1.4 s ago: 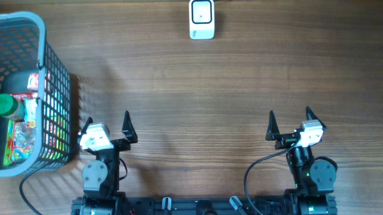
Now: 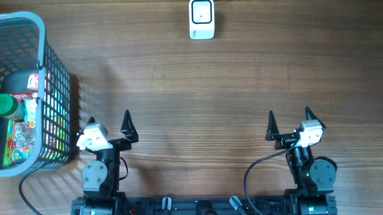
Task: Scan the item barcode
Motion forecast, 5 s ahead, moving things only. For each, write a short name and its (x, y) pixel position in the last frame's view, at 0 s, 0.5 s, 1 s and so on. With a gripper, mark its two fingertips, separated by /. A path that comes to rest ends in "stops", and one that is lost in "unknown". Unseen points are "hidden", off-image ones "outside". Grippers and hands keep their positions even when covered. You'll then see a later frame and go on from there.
robot's left gripper: (96, 117)/(126, 112) (105, 121)/(134, 118) (110, 110)/(140, 111) (111, 108)/(142, 110) (111, 78)/(145, 83) (106, 69)/(139, 69) (41, 91)/(72, 66) outside outside outside (9, 115)/(12, 86)

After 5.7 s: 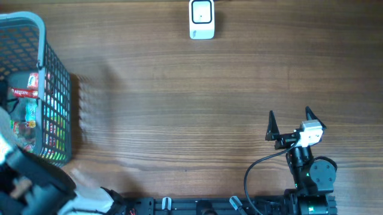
green-lidded jar: hidden (89, 44) hidden hidden hidden (206, 86) stops
Haribo candy bag: (31, 142) (31, 142) (31, 142) (31, 142) (31, 142) (31, 142) hidden hidden (1, 107) (118, 94) (171, 112)
robot's left gripper: outside (82, 53)/(86, 36) (186, 105)/(198, 93) (192, 112)/(204, 87) (206, 85)/(226, 62) (34, 79)/(44, 38) (20, 136)/(15, 105) (34, 157)/(33, 136) outside (122, 81)/(122, 81) (171, 113)/(176, 111)

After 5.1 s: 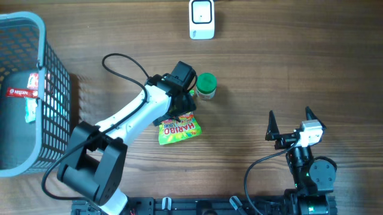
teal wipes packet: (43, 109) hidden (43, 109) (43, 109) (42, 90) (74, 57) (219, 89) (239, 127) stops
robot's left gripper: (162, 117)/(186, 108) (43, 58)/(67, 26) (10, 99)/(6, 64) (52, 120)/(52, 94) (47, 108)/(47, 99) (67, 48)/(69, 38) (218, 97)/(228, 94) (231, 122)/(249, 122) (200, 87)/(230, 81) (31, 43)/(55, 12) (11, 69)/(21, 35)

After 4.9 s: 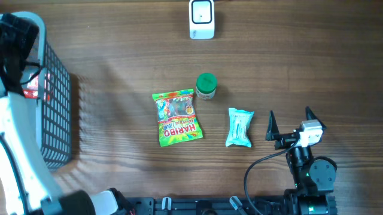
red Nescafe stick: (28, 94) (28, 94) (28, 94) (28, 94) (35, 104) (41, 114) (47, 122) (49, 127) (48, 127) (49, 127) (37, 96)
robot's left gripper: (9, 58)/(25, 24) (21, 99)/(26, 70) (20, 107)/(22, 91) (23, 110)/(26, 84) (32, 113)/(36, 105) (31, 105)/(31, 105) (17, 113)/(27, 81) (57, 143)/(66, 116) (48, 138)/(58, 110) (48, 136)/(59, 110) (40, 117)/(40, 117)

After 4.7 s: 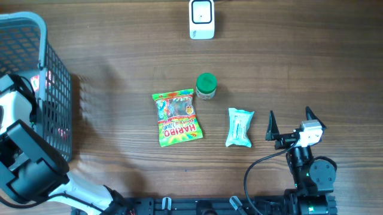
red Nescafe stick: (50, 127) (25, 68) (133, 68) (121, 76) hidden hidden (117, 79) stops
robot's left gripper: (59, 127)/(59, 126) outside (135, 59)/(135, 59) (139, 108)/(139, 108) (148, 94)/(148, 94) (129, 56)/(129, 56) outside/(12, 34) (11, 92)/(27, 67) (29, 90)/(55, 77) (46, 85)/(50, 83) (10, 49)/(13, 46)

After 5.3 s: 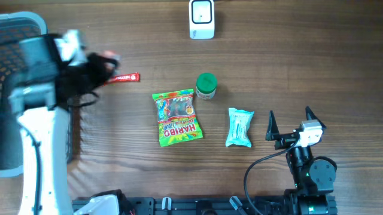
small pink-and-white packet: (110, 62) hidden (145, 82) stops
robot's left gripper: (111, 68)/(114, 66) (144, 124)/(151, 122) (118, 36)/(150, 30) outside (2, 20)/(66, 16) outside outside outside (15, 161)/(77, 175) (79, 120)/(118, 119) (102, 126)/(136, 125)
robot's right gripper: (271, 111)/(305, 107) (271, 111)/(305, 107) (271, 111)/(305, 107) (271, 111)/(305, 107) (271, 111)/(305, 107) (271, 111)/(305, 107) (271, 111)/(305, 107) (268, 112)/(299, 106) (261, 118)/(283, 98) (207, 65)/(242, 63) (195, 71)/(225, 79)

